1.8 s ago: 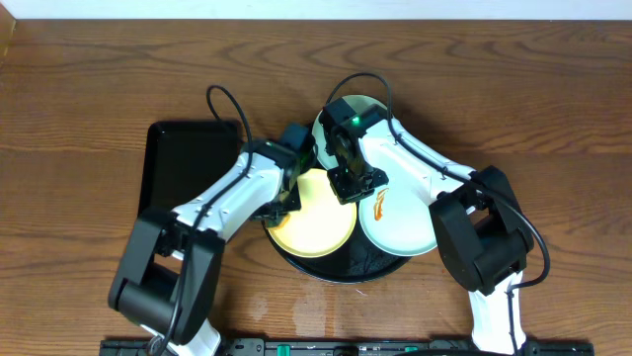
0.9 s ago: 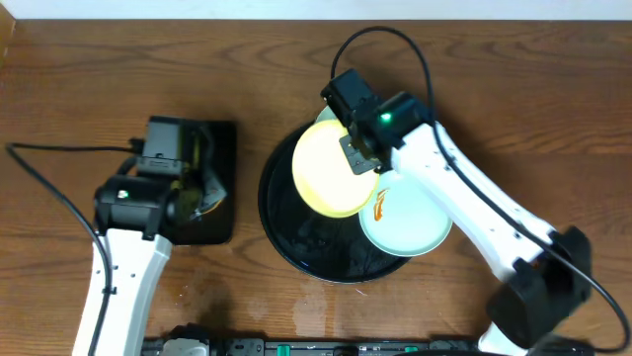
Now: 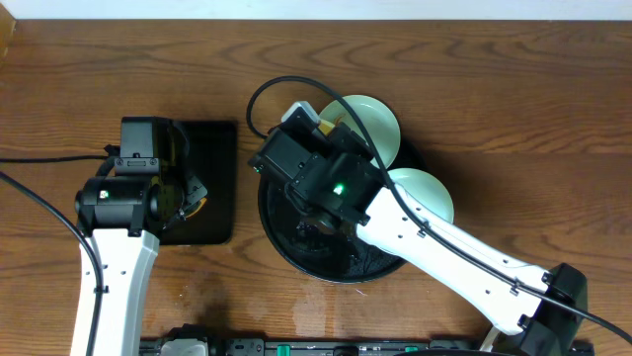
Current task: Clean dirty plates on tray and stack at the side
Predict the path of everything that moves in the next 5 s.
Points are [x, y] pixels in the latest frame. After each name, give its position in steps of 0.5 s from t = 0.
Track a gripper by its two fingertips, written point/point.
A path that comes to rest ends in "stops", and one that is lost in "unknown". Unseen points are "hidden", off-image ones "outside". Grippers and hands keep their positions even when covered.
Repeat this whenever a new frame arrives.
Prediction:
yellow plate: [331, 158] [330, 158] [408, 131] [478, 115] [505, 139] [505, 146] stops
pale green plate: [357, 137] [357, 137] [357, 137] [357, 137] [357, 137] [357, 137] [357, 137] [353, 139] [327, 151] [317, 169] [307, 190]
pale green plate: [406, 212] [406, 212] [406, 212] [406, 212] [406, 212] [406, 212] [406, 212] [406, 212] [406, 212] [407, 209] [409, 196]
orange and green sponge: [194, 203] [194, 203] [195, 203] [196, 203] [196, 203] [197, 203] [198, 204] [199, 204] [199, 204] [200, 203] [235, 185]
robot's left gripper: [178, 195]/[180, 193] [178, 195]/[180, 194] [181, 196]/[183, 194] [181, 196]/[183, 194] [181, 196]/[183, 194] [183, 195]/[185, 193] [184, 196]/[186, 195] [184, 196]/[186, 195] [184, 196]/[186, 195] [186, 195]/[188, 194] [230, 182]/[232, 181]
robot's right gripper: [346, 137]/[346, 137] [341, 138]/[341, 138] [429, 114]/[429, 114] [545, 115]/[545, 115] [545, 129]/[570, 143] [465, 114]/[488, 120] [389, 122]/[411, 123] [389, 134]/[399, 135] [364, 154]/[368, 153] [356, 162]/[356, 162] [347, 181]/[347, 181]

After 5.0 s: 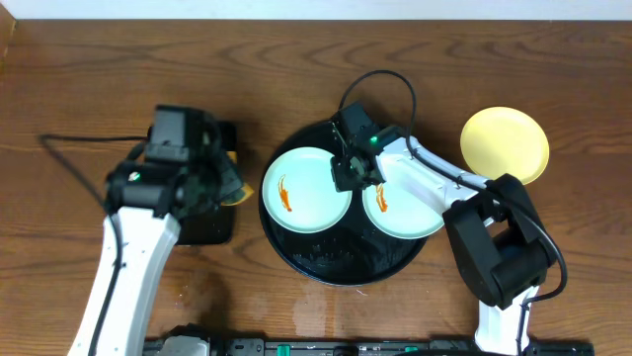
pale green plate: [307, 190] [314, 198] [316, 200] [318, 201] [319, 201] [318, 202] [317, 202] [317, 202] [315, 204] [315, 191] [314, 169]
orange and green sponge: [235, 185] [284, 192] [304, 191] [317, 194] [319, 202] [302, 207] [295, 203] [303, 194] [278, 196] [249, 198] [216, 199]
robot's left gripper: [230, 182]/[232, 181] [278, 187]/[280, 187] [303, 188]/[305, 187] [315, 193]/[317, 192] [314, 203]/[316, 203] [290, 216]/[292, 215] [292, 191]/[294, 191] [304, 192]/[306, 191] [271, 202]/[272, 202] [224, 173]/[226, 172] [164, 194]/[166, 193]
robot's right gripper: [347, 181]/[347, 181] [357, 189]/[357, 189] [359, 190]/[359, 190] [359, 191]/[359, 191] [360, 191]/[360, 191] [360, 191]/[360, 191] [359, 192]/[359, 192] [360, 191]/[360, 191] [354, 194]/[354, 194] [355, 175]/[355, 175] [363, 118]/[363, 118]

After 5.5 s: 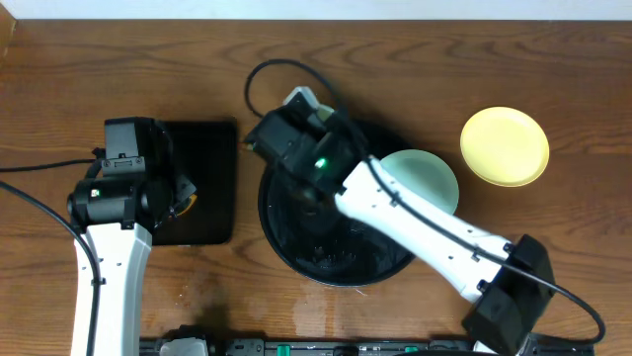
pale green plate: [314, 146] [317, 172] [320, 197] [320, 203] [318, 204] [317, 207] [318, 207] [319, 207] [315, 210] [312, 205] [326, 167]
orange and green sponge: [184, 201] [223, 194] [263, 188] [283, 198] [290, 210] hidden hidden hidden hidden hidden hidden
robot's left gripper: [168, 194]/[170, 192] [197, 180]/[199, 179] [256, 179]/[258, 178] [300, 200]/[302, 199] [282, 205]/[283, 205] [258, 188]/[260, 188] [187, 180]/[189, 179] [174, 199]/[176, 197] stops
robot's right gripper: [348, 124]/[348, 124] [373, 163]/[373, 163] [360, 183]/[360, 183] [357, 184]/[357, 184] [357, 184]/[357, 184] [355, 189]/[355, 189] [360, 179]/[360, 179] [357, 146]/[372, 139] [340, 196]/[354, 187] [346, 187]/[346, 187] [361, 116]/[361, 116]

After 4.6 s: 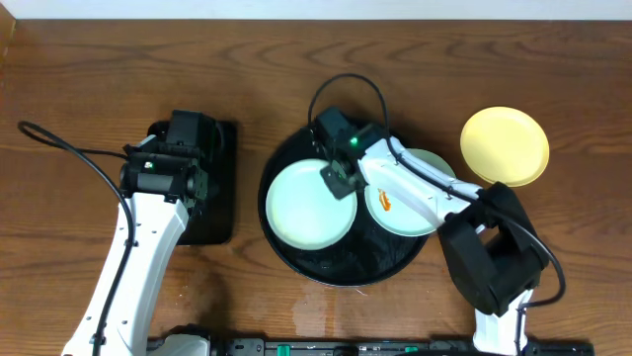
pale green plate: [311, 204] [329, 158] [347, 130] [395, 145] [490, 147] [526, 148] [506, 145] stops
pale green plate: [412, 192] [412, 192] [412, 192] [412, 192] [412, 192] [412, 192] [412, 192] [411, 191] [409, 189] [407, 186] [394, 187]
robot's right gripper: [349, 177]/[349, 177] [365, 108]/[365, 108] [375, 103]/[375, 103] [439, 107]/[439, 107] [559, 136]/[559, 136] [542, 144]/[552, 150] [553, 143]/[561, 149] [459, 166]/[483, 175] [450, 181]/[478, 187] [447, 191]/[465, 195] [442, 187]/[442, 187]

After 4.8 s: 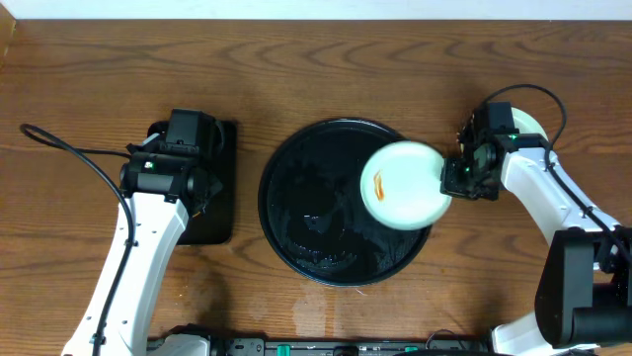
pale green plate: [406, 185] [377, 190] [348, 196] [335, 198] stops
orange and green sponge: [196, 205] [222, 196] [248, 187] [293, 188] [328, 194] [320, 201] [305, 197] [302, 189] [314, 203] [296, 203] hidden
robot's left gripper: [182, 197]/[184, 195] [183, 196]/[185, 195] [235, 181]/[237, 180] [293, 187]/[295, 186] [333, 190]/[335, 190] [321, 200]/[323, 200] [286, 194]/[288, 194] [306, 179]/[308, 179] [315, 202]/[316, 201] [286, 205]/[287, 204] [236, 176]/[238, 175]
robot's right gripper: [449, 188]/[449, 188] [412, 184]/[412, 184] [381, 188]/[381, 188] [373, 194]/[373, 194] [373, 194]/[373, 194] [373, 194]/[373, 194] [371, 195]/[371, 195] stops

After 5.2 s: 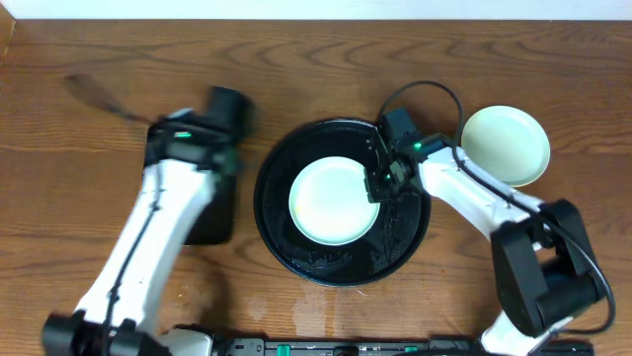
pale green plate: [334, 201] [337, 170] [354, 140] [362, 139] [429, 125] [491, 134] [511, 141] stops
orange and green sponge: hidden [167, 202] [170, 202] [170, 202] [170, 202] [170, 202] [170, 202] [175, 196] [187, 180] [191, 192] [187, 189]
robot's left gripper: [197, 175]/[199, 174] [156, 194]/[158, 193] [158, 194]/[160, 193] [158, 194]/[160, 193] [158, 195]/[160, 194] [158, 195]/[160, 194] [158, 195]/[160, 194] [158, 193]/[160, 191] [176, 171]/[178, 170] [189, 181]/[205, 169] [177, 171]/[194, 158]
robot's right gripper: [375, 191]/[375, 191] [374, 147]/[374, 147] [375, 118]/[375, 118] [388, 117]/[388, 117] [485, 115]/[485, 115] [558, 149]/[558, 149] [557, 148]/[570, 157] [523, 132]/[548, 149] [464, 137]/[497, 143] [418, 150]/[457, 147] [427, 154]/[470, 147]

